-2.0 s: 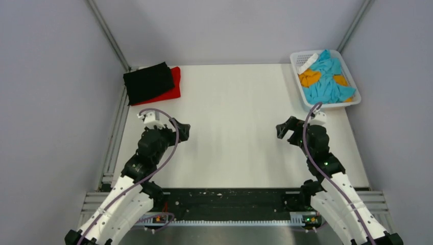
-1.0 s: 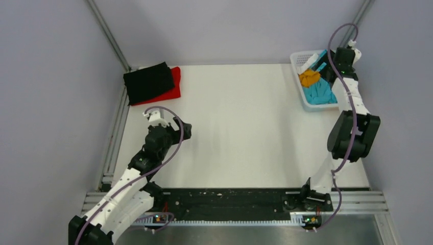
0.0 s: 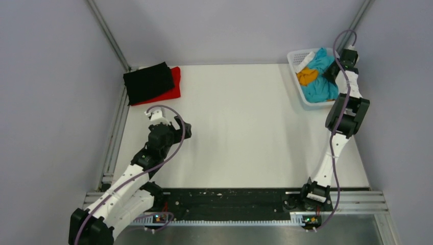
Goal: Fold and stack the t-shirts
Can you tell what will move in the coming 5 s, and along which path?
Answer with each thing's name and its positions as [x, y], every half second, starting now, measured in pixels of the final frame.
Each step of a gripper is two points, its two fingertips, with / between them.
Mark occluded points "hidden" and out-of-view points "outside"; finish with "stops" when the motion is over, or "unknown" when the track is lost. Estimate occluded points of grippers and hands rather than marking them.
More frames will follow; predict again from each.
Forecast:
turquoise t-shirt: [325, 78] [323, 77] [332, 66] [338, 42] [293, 46] [242, 103] [239, 136] stops
robot's left gripper: [172, 130]/[189, 125] [172, 131]/[190, 125] [172, 130]/[189, 125] [172, 130]/[189, 125] [175, 131]/[192, 126] [176, 132]/[192, 125] [179, 139]/[195, 132] [193, 146]/[207, 140] [206, 148]/[215, 144] [215, 143]/[215, 143] [212, 145]/[212, 145]
robot's right gripper: [322, 76]/[325, 79] [326, 72]/[327, 73] [355, 32]/[356, 33] outside outside [253, 57]/[254, 56] [256, 131]/[269, 133] [254, 114]/[271, 109] [228, 126]/[239, 115] [220, 124]/[228, 113] [209, 130]/[213, 123]

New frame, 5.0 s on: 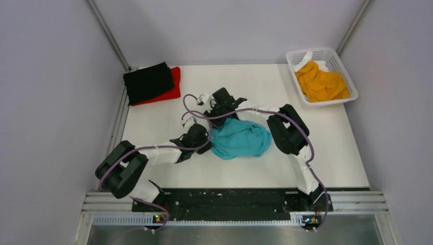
turquoise t-shirt: [240, 139] [240, 139] [236, 122] [230, 105] [244, 128] [240, 149] [223, 144] [224, 139] stops
robot's left gripper: [212, 145]/[212, 145] [208, 145]/[208, 145] [190, 117]/[190, 117] [147, 88]/[147, 88] [108, 86]/[108, 86] [165, 85]/[165, 85] [167, 101]/[167, 101] [161, 92]/[174, 81] [175, 103]/[189, 93] [177, 119]/[192, 110] [176, 118]/[189, 108]
robot's right gripper: [210, 127]/[213, 124] [226, 117]/[226, 116] [267, 74]/[267, 74] [315, 48]/[315, 48] [391, 52]/[391, 51] [287, 52]/[287, 52] [267, 76]/[268, 76] [252, 67]/[266, 66] [247, 80]/[264, 79] [244, 101]/[260, 103] [261, 90]/[277, 96]

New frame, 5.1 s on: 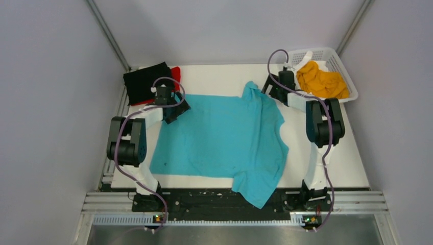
robot's left gripper: [176, 118]/[189, 108] [176, 118]/[189, 109] [176, 118]/[189, 109] [175, 119]/[188, 108] [175, 118]/[188, 108] [175, 119]/[188, 108] [175, 119]/[188, 108] [176, 120]/[190, 110] [176, 135]/[190, 125] [175, 138]/[189, 127] [179, 114]/[192, 104]
robot's right gripper: [263, 90]/[278, 96] [241, 87]/[256, 86] [243, 89]/[258, 90] [263, 79]/[278, 85] [243, 76]/[259, 76] [246, 83]/[262, 84] [258, 77]/[275, 78] [247, 96]/[265, 94] [259, 133]/[277, 134] [265, 137]/[283, 141] [251, 108]/[269, 110]

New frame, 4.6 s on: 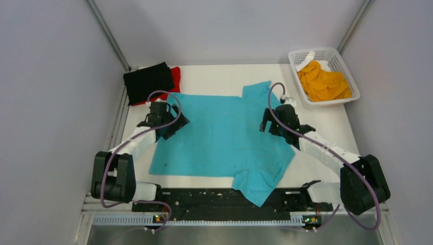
turquoise t-shirt: [226, 139] [228, 135] [231, 129] [233, 122] [233, 122] [233, 122] [233, 122] [233, 122] [233, 122] [233, 122] [235, 125]
robot's left gripper: [175, 132]/[189, 121] [180, 117]/[193, 107] [185, 103]/[198, 93] [184, 103]/[197, 93] [165, 149]/[179, 136] [160, 165]/[169, 152] [164, 153]/[164, 153] [165, 151]/[165, 151] [166, 151]/[166, 151] [166, 152]/[166, 152] [166, 155]/[166, 155]
robot's right gripper: [262, 125]/[280, 129] [252, 107]/[269, 110] [255, 87]/[270, 92] [260, 93]/[276, 96] [271, 126]/[288, 131] [273, 126]/[290, 131] [275, 125]/[292, 131] [268, 135]/[285, 139] [258, 169]/[275, 167] [262, 176]/[273, 174] [270, 178]/[270, 178]

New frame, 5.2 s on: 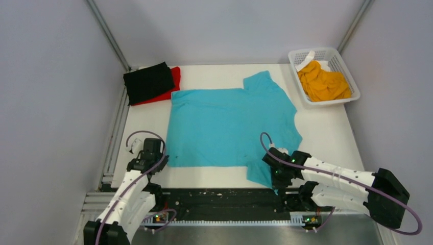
turquoise t-shirt: [236, 129] [236, 128] [235, 123] [235, 119] [235, 115] [235, 114] [235, 114] [234, 114] [231, 113] stops
robot's left gripper: [165, 160]/[165, 160] [169, 157]/[169, 157] [166, 141]/[166, 141] [164, 133]/[164, 133] [163, 128]/[163, 128] [159, 133]/[168, 119] [167, 130]/[178, 115] [175, 134]/[187, 121] stops
robot's right gripper: [274, 188]/[274, 188] [270, 172]/[270, 172] [270, 141]/[270, 141] [275, 122]/[276, 122] [276, 117]/[276, 117] [267, 111]/[275, 113] [256, 121]/[273, 124] [248, 123]/[263, 126] [239, 95]/[253, 101] [246, 106]/[262, 112] [232, 104]/[247, 108]

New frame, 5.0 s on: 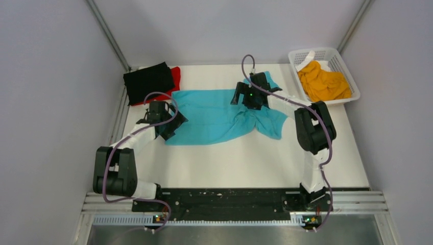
turquoise t-shirt: [227, 113] [229, 113] [235, 119] [243, 137] [244, 143] stops
robot's left gripper: [175, 133]/[187, 120] [175, 132]/[187, 119] [178, 134]/[189, 121] [183, 156]/[194, 144] [175, 164]/[188, 152] [170, 160]/[184, 148] [168, 147]/[182, 135] [168, 120]/[182, 109] [179, 116]/[187, 112] [184, 116]/[184, 116] [178, 117]/[178, 117]
robot's right gripper: [231, 103]/[247, 107] [245, 117]/[262, 120] [257, 130]/[274, 135] [271, 153]/[288, 162] [262, 144]/[279, 150] [250, 148]/[267, 151] [236, 120]/[252, 123] [255, 119]/[273, 122] [259, 121]/[277, 124] [260, 122]/[279, 125] [265, 104]/[283, 110]

